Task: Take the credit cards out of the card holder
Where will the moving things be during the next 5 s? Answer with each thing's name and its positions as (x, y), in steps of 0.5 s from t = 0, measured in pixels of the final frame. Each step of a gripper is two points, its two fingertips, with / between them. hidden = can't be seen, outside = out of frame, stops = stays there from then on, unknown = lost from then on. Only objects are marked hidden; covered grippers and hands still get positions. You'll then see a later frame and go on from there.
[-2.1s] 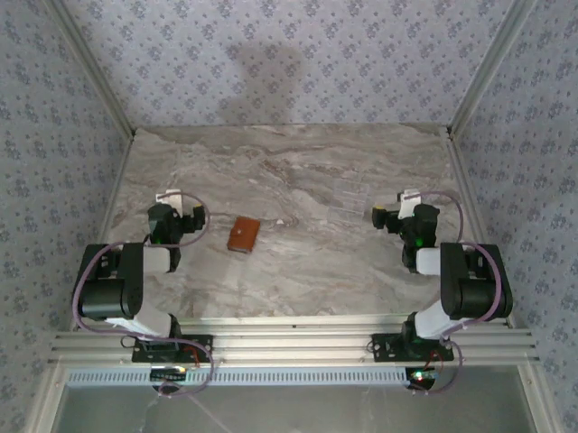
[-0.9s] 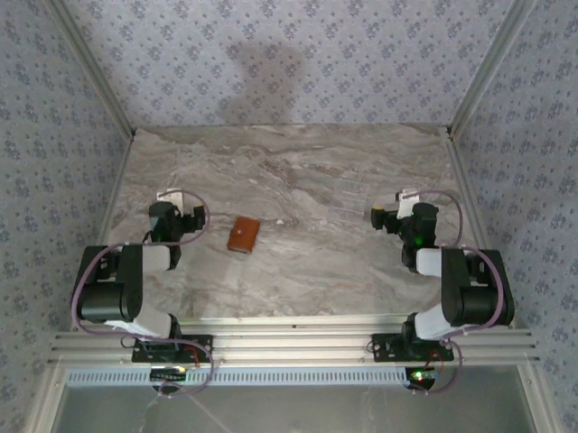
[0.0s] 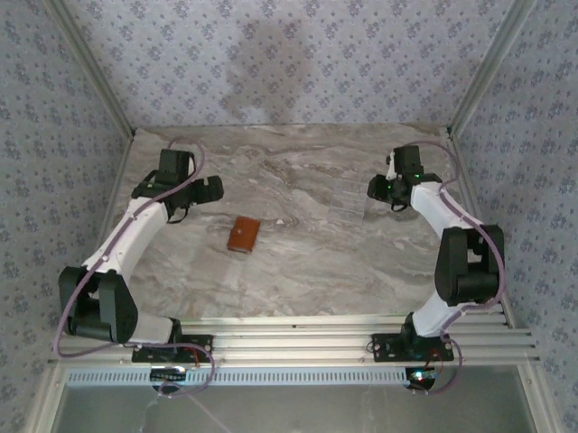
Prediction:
brown leather card holder: (244, 235) (244, 235) (244, 235) (244, 235) (244, 235) (244, 235) (244, 235) (244, 235) (244, 235) (247, 238) (271, 260)
clear acrylic card stand: (348, 202) (348, 202) (348, 203) (346, 202) (326, 201) (304, 204) stops
robot's left gripper: (185, 194)/(216, 188) (190, 203)/(220, 197) (192, 207)/(222, 200) (195, 208)/(225, 202) (199, 211)/(229, 205) (206, 216)/(235, 211) (216, 219)/(244, 216) (219, 223)/(248, 222) (227, 226)/(255, 227) (234, 235)/(254, 238) (257, 259)/(277, 261)
robot's right gripper: (372, 191)/(382, 194) (368, 188)/(374, 189) (367, 190)/(371, 191) (366, 191)/(367, 191) (336, 184)/(336, 184) (321, 191)/(321, 191) (320, 191)/(322, 191) (319, 192)/(322, 192) (315, 186)/(332, 187) (319, 179)/(337, 182) (323, 199)/(341, 202)

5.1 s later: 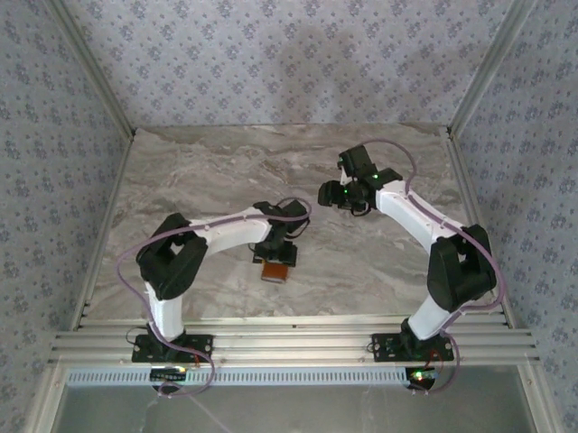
brown leather card holder: (275, 264) (281, 264) (288, 264) (287, 265) (286, 266) (283, 267) (280, 266) (284, 266) (290, 266) (294, 271) (294, 272)
robot's left gripper: (265, 262)/(286, 264) (274, 261)/(300, 261) (264, 255)/(286, 253) (271, 264)/(287, 262) (275, 264)/(288, 262) (271, 263)/(284, 263) (270, 260)/(277, 260) (259, 258)/(261, 258) (262, 263)/(263, 263) stops
robot's right gripper: (324, 199)/(342, 203) (329, 208)/(347, 212) (310, 235)/(325, 241) (296, 248)/(307, 253) (293, 250)/(300, 254) (296, 253)/(297, 253) (294, 252)/(294, 252) (297, 254)/(297, 254) (305, 248)/(317, 250) (285, 251)/(313, 251) (283, 264)/(312, 264)

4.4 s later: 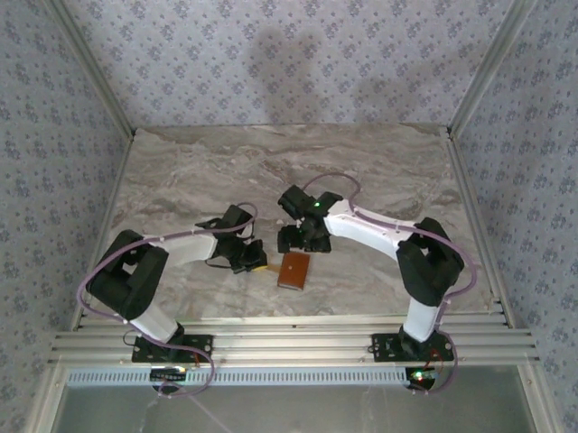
brown leather card holder: (294, 271) (294, 271) (295, 272) (294, 271) (292, 270) (290, 264) stops
black credit card: hidden hidden hidden hidden (289, 268) (286, 263) (283, 259) stops
robot's left gripper: (265, 266)/(266, 266) (266, 266)/(267, 265) (266, 266)/(266, 265) (261, 265)/(261, 265) (254, 264)/(255, 264) (244, 251)/(253, 247) (257, 256)/(272, 253) (259, 262)/(271, 260) stops
robot's right gripper: (287, 249)/(314, 249) (283, 264)/(311, 263) (286, 264)/(313, 263) (296, 258)/(313, 258) (314, 258)/(316, 258) (314, 252)/(314, 252) (308, 249)/(308, 250) (315, 254)/(324, 255) (317, 255)/(333, 252) (313, 244)/(326, 242) (294, 250)/(297, 251)

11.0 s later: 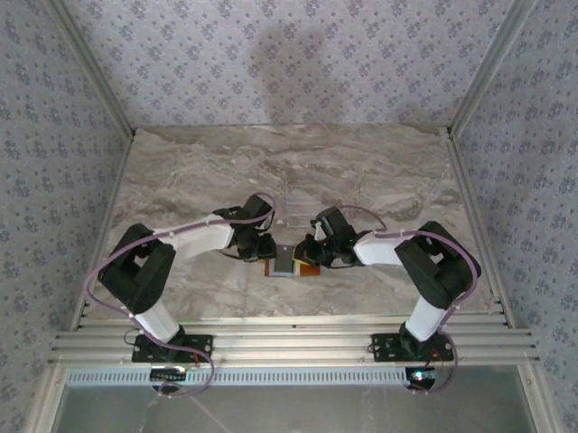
black credit card: (284, 259) (284, 259) (285, 259) (289, 258) (288, 258) (290, 257) (300, 252) (314, 243) (317, 224) (309, 199) (304, 208)
robot's left gripper: (265, 257)/(273, 256) (269, 257)/(275, 256) (269, 257)/(274, 256) (269, 257)/(274, 256) (268, 257)/(273, 256) (268, 257)/(273, 256) (268, 257)/(273, 256) (266, 254)/(273, 253) (264, 246)/(271, 245) (256, 249)/(262, 248) (252, 251)/(259, 249)
robot's right gripper: (294, 257)/(295, 258) (294, 257)/(294, 258) (295, 257)/(295, 257) (299, 256)/(301, 257) (293, 254)/(298, 257) (295, 257)/(297, 258) (306, 253)/(306, 254) (318, 241)/(318, 241) (323, 221)/(323, 221) (312, 198)/(312, 198) (306, 206)/(306, 206)

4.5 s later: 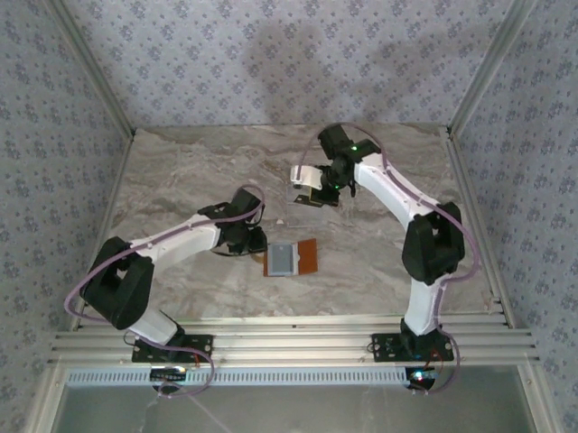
black credit card: (309, 199) (304, 208) (304, 219) (303, 216) (303, 217) (303, 219) (303, 219) (303, 219) hidden hidden hidden
robot's left gripper: (256, 249)/(263, 248) (252, 251)/(259, 249) (251, 252)/(258, 251) (251, 252)/(258, 251) (251, 252)/(258, 250) (252, 251)/(259, 250) (256, 253)/(262, 252) (257, 256)/(260, 255) stops
robot's right gripper: (312, 198)/(312, 198) (306, 206)/(306, 206) (305, 217)/(305, 211) (304, 202)/(305, 193) (302, 208)/(302, 198) (300, 203)/(301, 193) (295, 209)/(301, 205) (276, 239)/(282, 240) (269, 253)/(277, 255) (272, 256)/(281, 257) (287, 258)/(303, 257)

